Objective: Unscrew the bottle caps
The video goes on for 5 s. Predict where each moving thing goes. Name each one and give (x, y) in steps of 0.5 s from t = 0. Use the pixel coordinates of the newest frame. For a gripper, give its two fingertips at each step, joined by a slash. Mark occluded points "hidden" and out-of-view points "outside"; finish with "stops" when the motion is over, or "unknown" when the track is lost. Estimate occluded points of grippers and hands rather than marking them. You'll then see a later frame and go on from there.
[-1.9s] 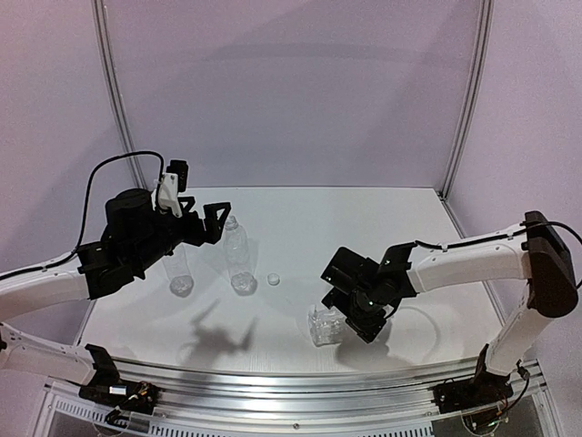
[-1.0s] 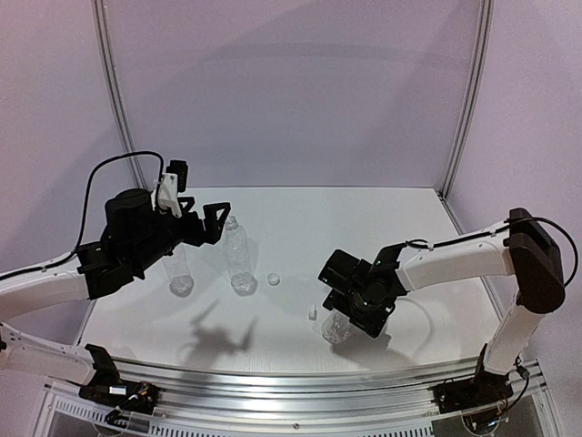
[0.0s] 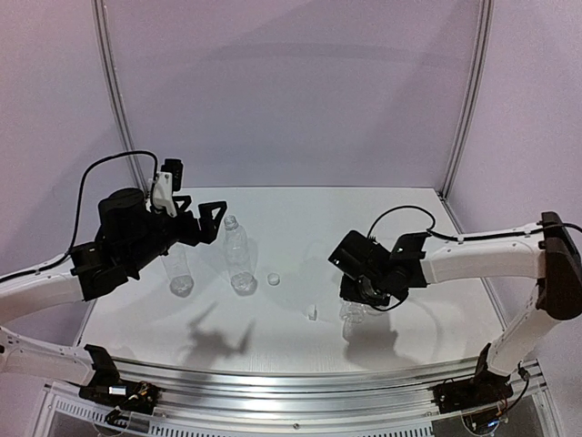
large clear plastic bottle: (359, 280) (338, 263) (314, 272) (308, 280) (304, 284) (301, 286) (307, 272) (313, 270) (304, 295) (298, 312) (304, 285)
white cap with blue top: hidden (314, 201) (294, 219) (284, 232) (279, 237) (275, 241) (281, 224) (291, 217) (277, 247) (269, 267) (281, 237)
left gripper: (190, 197)/(226, 203) (197, 194)/(224, 205) (232, 205)/(243, 219) (265, 221)/(261, 242) (275, 225)/(273, 242) (284, 227)/(284, 240) (288, 213)/(294, 218) (262, 219)/(288, 234) (271, 235)/(276, 261) (277, 249)/(271, 275) (285, 219)/(294, 232)
right gripper: (343, 288)/(372, 294) (335, 269)/(337, 278) (318, 279)/(312, 293) (312, 286)/(304, 302) (308, 290)/(302, 305) (306, 293)/(299, 308) (316, 273)/(304, 286) (320, 272)/(309, 285) (308, 298)/(303, 314) (300, 317)/(298, 335) (307, 290)/(300, 306)

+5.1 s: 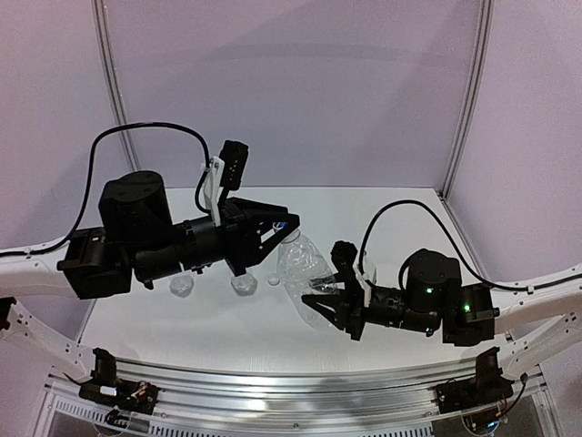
large clear plastic bottle: (306, 278) (313, 274) (299, 290) (295, 301) (295, 303) (302, 283) (310, 271) (304, 276) (295, 290) (301, 281) (310, 273)
white cap with blue top: (285, 229) (290, 225) (274, 244) (268, 255) (266, 259) (277, 235) (286, 221) (281, 226) (271, 240) (275, 232) (283, 227)
left gripper: (287, 210)/(299, 220) (267, 218)/(299, 239) (243, 214)/(252, 249) (262, 235)/(262, 270) (273, 249)/(273, 271) (278, 229)/(285, 242) (272, 217)/(299, 227) (263, 213)/(273, 238) (275, 228)/(274, 247) (282, 217)/(287, 229) (286, 214)/(292, 220)
right gripper: (309, 282)/(301, 298) (317, 279)/(307, 292) (302, 297)/(297, 314) (297, 307)/(293, 324) (296, 310)/(293, 327) (308, 287)/(299, 302) (317, 274)/(306, 287) (310, 282)/(301, 296) (300, 297)/(294, 313) (307, 287)/(299, 301) (320, 276)/(309, 288)

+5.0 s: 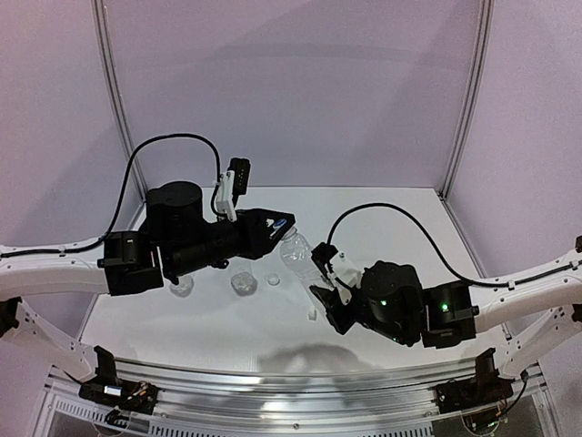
large clear plastic bottle: (310, 273) (306, 278) (297, 305) (294, 313) (299, 296) (308, 278) (303, 282) (297, 299) (292, 312) (302, 279) (310, 269)
white cap with blue top: (283, 227) (280, 229) (267, 256) (264, 265) (273, 247) (281, 234) (277, 235) (268, 250) (262, 264) (278, 230) (289, 219)
left gripper: (289, 215)/(295, 219) (245, 207)/(257, 225) (258, 225)/(258, 259) (269, 243)/(267, 267) (278, 231)/(281, 247) (278, 218)/(287, 224) (242, 203)/(249, 227) (248, 221)/(246, 257) (274, 251)/(270, 270) (283, 215)/(291, 224) (277, 212)/(304, 220)
right gripper: (320, 276)/(309, 288) (311, 285)/(303, 300) (298, 310)/(295, 328) (295, 319)/(293, 336) (303, 303)/(298, 320) (318, 281)/(308, 295) (309, 288)/(301, 303) (300, 306)/(295, 322) (294, 319)/(292, 335) (307, 284)/(299, 297) (318, 274)/(307, 285)

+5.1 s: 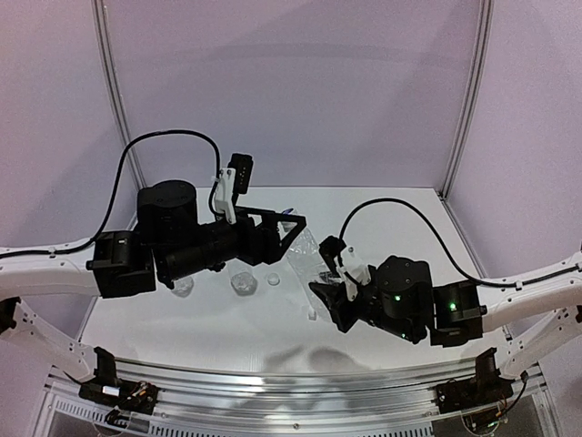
large clear plastic bottle: (311, 269) (306, 272) (292, 303) (290, 309) (296, 293) (302, 279) (302, 277) (292, 291) (291, 298) (298, 286) (305, 275)
white cap with blue top: (290, 218) (284, 218) (262, 251) (260, 258) (269, 245) (277, 231) (277, 227) (265, 238) (264, 244) (274, 233) (284, 221)
left gripper: (276, 212)/(306, 220) (230, 192)/(245, 212) (260, 224)/(253, 266) (268, 240)/(265, 265) (275, 228)/(281, 240) (265, 211)/(282, 219) (235, 201)/(256, 216) (241, 213)/(238, 246) (257, 223)/(252, 257) (270, 214)/(272, 236) (283, 204)/(292, 216)
right gripper: (319, 273)/(308, 284) (311, 279)/(303, 293) (295, 311)/(292, 328) (293, 316)/(290, 333) (301, 300)/(296, 313) (309, 285)/(301, 297) (308, 285)/(300, 297) (296, 301)/(291, 317) (294, 309)/(291, 325) (301, 295)/(295, 310) (308, 282)/(300, 295)

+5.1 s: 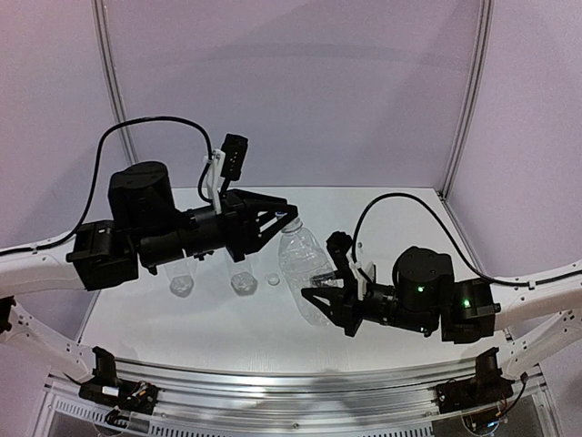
large clear plastic bottle: (306, 271) (316, 267) (316, 266) (302, 291) (291, 312) (291, 310) (294, 300) (299, 291) (308, 282) (313, 279) (300, 301)
white cap with blue top: (286, 218) (298, 211) (299, 210) (279, 238) (263, 261) (265, 258) (270, 248) (278, 238) (289, 229) (294, 226) (275, 251)
left gripper: (286, 201)/(297, 210) (291, 206)/(310, 216) (263, 206)/(285, 228) (252, 213)/(260, 252) (266, 229)/(264, 272) (278, 234)/(276, 268) (288, 231)/(288, 253) (288, 227)/(294, 246) (282, 220)/(294, 246) (274, 216)/(287, 249) (266, 225)/(262, 267)
right gripper: (310, 279)/(301, 291) (320, 272)/(310, 283) (319, 273)/(309, 285) (304, 300)/(298, 315) (291, 321)/(290, 338) (292, 318)/(290, 335) (294, 308)/(291, 324) (301, 300)/(295, 315) (310, 292)/(303, 306) (315, 289)/(307, 303) (302, 309)/(297, 325)

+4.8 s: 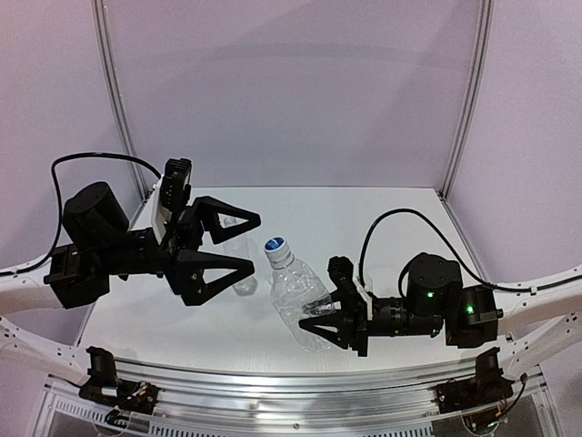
large clear plastic bottle: (301, 299) (298, 305) (300, 297) (307, 286) (313, 274) (316, 270) (305, 284) (299, 289) (298, 280) (321, 259) (356, 243)
white cap with blue top: (276, 249) (272, 255) (277, 239) (285, 228) (293, 217) (296, 213) (280, 231) (274, 233) (260, 223) (238, 201) (274, 219)
left gripper: (260, 219)/(254, 267) (279, 237)/(277, 269) (286, 231)/(286, 251) (282, 223)/(292, 241) (278, 214)/(297, 231) (268, 210)/(284, 235) (274, 218)/(282, 252) (281, 223)/(286, 247) (264, 217)/(275, 231) (241, 197)/(253, 204) (277, 214)/(285, 219)
right gripper: (303, 307)/(298, 323) (299, 313)/(296, 330) (301, 305)/(296, 321) (309, 293)/(302, 308) (317, 281)/(308, 294) (321, 276)/(311, 289) (308, 292)/(301, 307) (302, 297)/(296, 313) (302, 288)/(294, 302) (327, 267)/(316, 276) (363, 253)/(348, 257)

